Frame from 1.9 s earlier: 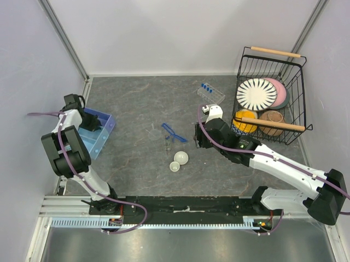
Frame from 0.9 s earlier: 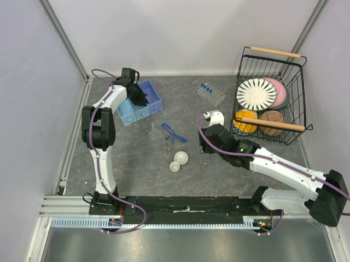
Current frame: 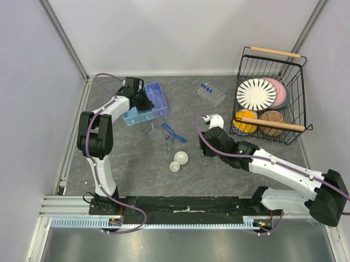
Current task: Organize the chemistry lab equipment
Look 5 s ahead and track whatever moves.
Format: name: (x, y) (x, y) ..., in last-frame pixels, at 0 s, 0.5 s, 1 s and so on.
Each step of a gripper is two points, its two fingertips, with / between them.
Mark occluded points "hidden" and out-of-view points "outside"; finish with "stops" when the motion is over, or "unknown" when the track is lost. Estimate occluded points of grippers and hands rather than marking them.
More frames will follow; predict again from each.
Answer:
blue three-compartment tray: (143, 104) (143, 109) stops
robot's left gripper: (153, 107)/(154, 107) (152, 112)/(153, 111) (151, 113)/(156, 109) (149, 102)/(161, 98) (146, 127)/(161, 128) (131, 139)/(145, 141) (130, 143)/(143, 145) stops
robot's right gripper: (200, 147)/(211, 145) (199, 148)/(210, 146) (198, 149)/(209, 146) (199, 149)/(210, 146) (187, 145)/(198, 140) (161, 147)/(170, 142) (157, 139)/(166, 133) (164, 136)/(174, 131) (163, 139)/(172, 134) (165, 139)/(169, 137) (166, 138)/(166, 138)

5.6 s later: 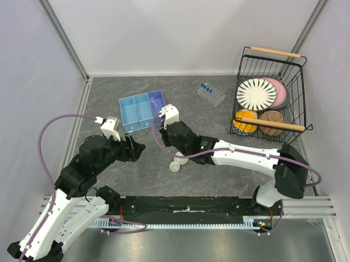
robot's left gripper: (130, 143)/(144, 145) (133, 140)/(147, 143) (136, 140)/(150, 144) (142, 146)/(154, 150) (143, 144)/(155, 149) stops
robot's right gripper: (162, 130)/(162, 130) (151, 100)/(151, 100) (148, 86)/(148, 86) (157, 90)/(157, 90) (157, 102)/(157, 102) (154, 104)/(161, 102) (162, 101)/(169, 99) (176, 122)/(182, 118) (171, 133)/(177, 128) (172, 137)/(174, 135) (175, 137)/(175, 137)

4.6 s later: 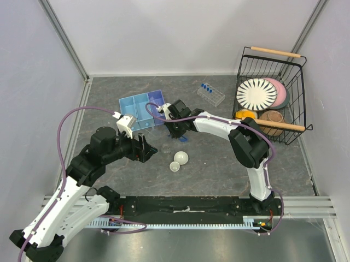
blue safety glasses: (175, 133) (180, 129) (162, 96) (159, 105) (159, 107) stops
robot's left gripper: (143, 144)/(157, 149) (143, 144)/(157, 149) (143, 144)/(157, 149) (143, 144)/(156, 149) (143, 145)/(156, 150) (143, 144)/(157, 149) (145, 145)/(158, 150) (145, 145)/(158, 150) (143, 145)/(157, 149) (141, 144)/(156, 147) (137, 136)/(153, 138)
robot's right gripper: (173, 137)/(173, 137) (176, 133)/(176, 133) (157, 99)/(157, 99) (153, 105)/(153, 105) (154, 103)/(154, 103) (155, 108)/(155, 108) (154, 108)/(161, 107) (155, 107)/(163, 103) (170, 148)/(178, 141) (171, 146)/(175, 143) (172, 143)/(172, 143)

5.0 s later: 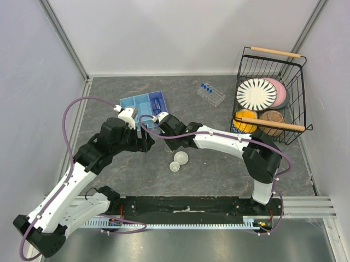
blue three-compartment tray: (144, 111) (144, 111) (144, 111) (144, 111) (144, 111) (144, 111) (144, 111) (143, 113) (156, 128) (162, 136) (170, 132)
thin metal lab tool: (159, 107) hidden hidden (159, 107) (159, 107) (159, 107) (159, 107) (158, 109) (173, 126) (178, 137) (186, 135)
blue safety glasses: (159, 108) (159, 108) (159, 108) (159, 108) (159, 108) (159, 108) (159, 108) (158, 110) (173, 127) (179, 138) (186, 136)
small glass flask: (170, 149) hidden hidden hidden hidden hidden (195, 123) (197, 126) (196, 127) (189, 126) (187, 126)
clear plastic funnel: (155, 133) (155, 133) (155, 133) (155, 133) (155, 133) (155, 133) (155, 133) (155, 133) (156, 150) (156, 161) (156, 162)
robot's left gripper: (137, 139)/(153, 141) (145, 121)/(160, 123) (158, 118)/(171, 122) (150, 128)/(163, 131) (137, 136)/(152, 137) (123, 123)/(139, 118) (127, 118)/(142, 113) (136, 123)/(141, 122) (149, 137)/(150, 137) (154, 147)/(155, 147) (162, 142)/(163, 143)
robot's right gripper: (172, 144)/(172, 144) (187, 136)/(187, 136) (198, 131)/(198, 131) (191, 126)/(191, 126) (186, 113)/(186, 113) (191, 115)/(191, 115) (198, 119)/(198, 119) (199, 123)/(199, 123) (201, 123)/(201, 123) (194, 122)/(194, 122) (190, 122)/(190, 122)

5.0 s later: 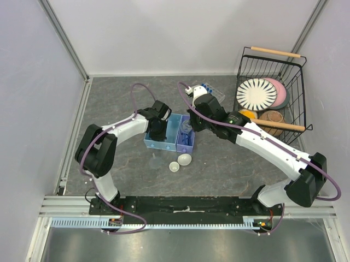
blue three-compartment tray: (171, 132) (179, 128) stops
thin metal lab tool: (186, 135) hidden hidden (196, 134) (196, 134) (196, 134) (196, 134) (196, 134) hidden hidden hidden
blue safety glasses: (186, 136) (194, 133) (197, 135) stops
small glass flask: (186, 126) (190, 124) (190, 122) (191, 117) (175, 115) (165, 117) (164, 124) (164, 130) hidden hidden hidden
robot's left gripper: (162, 142)/(163, 142) (170, 137)/(172, 137) (170, 136)/(179, 138) (165, 106)/(176, 109) (143, 121)/(157, 123) (134, 133)/(153, 135) (132, 135)/(151, 139) (135, 137)/(153, 140) (135, 137)/(154, 140) (136, 137)/(154, 140) (129, 134)/(147, 138)
robot's right gripper: (191, 122)/(191, 122) (194, 120)/(194, 120) (194, 118)/(194, 118) (195, 114)/(195, 114) (178, 110)/(178, 110) (167, 113)/(167, 113) (165, 120)/(165, 120) (164, 130)/(164, 130) (163, 131)/(167, 129) (165, 119)/(169, 116) (166, 151)/(171, 146)

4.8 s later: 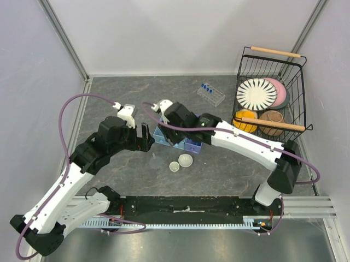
clear plastic funnel: (156, 162) (156, 162) (156, 162) (155, 162) (153, 161) (155, 144) (172, 122) (181, 124) (182, 128) (181, 134) (180, 139)
robot's left gripper: (135, 136)/(153, 140) (122, 134)/(140, 139) (121, 136)/(139, 141) (121, 137)/(139, 142) (120, 138)/(139, 143) (120, 138)/(138, 143) (120, 137)/(138, 142) (122, 135)/(141, 140) stops
robot's right gripper: (167, 139)/(172, 134) (157, 154)/(162, 149) (153, 160)/(159, 155) (150, 159)/(155, 154) (151, 154)/(151, 154) (150, 142)/(150, 142) (176, 106)/(176, 106) (182, 117)/(182, 117) (181, 119)/(181, 119) (181, 127)/(181, 127) (177, 139)/(180, 137)

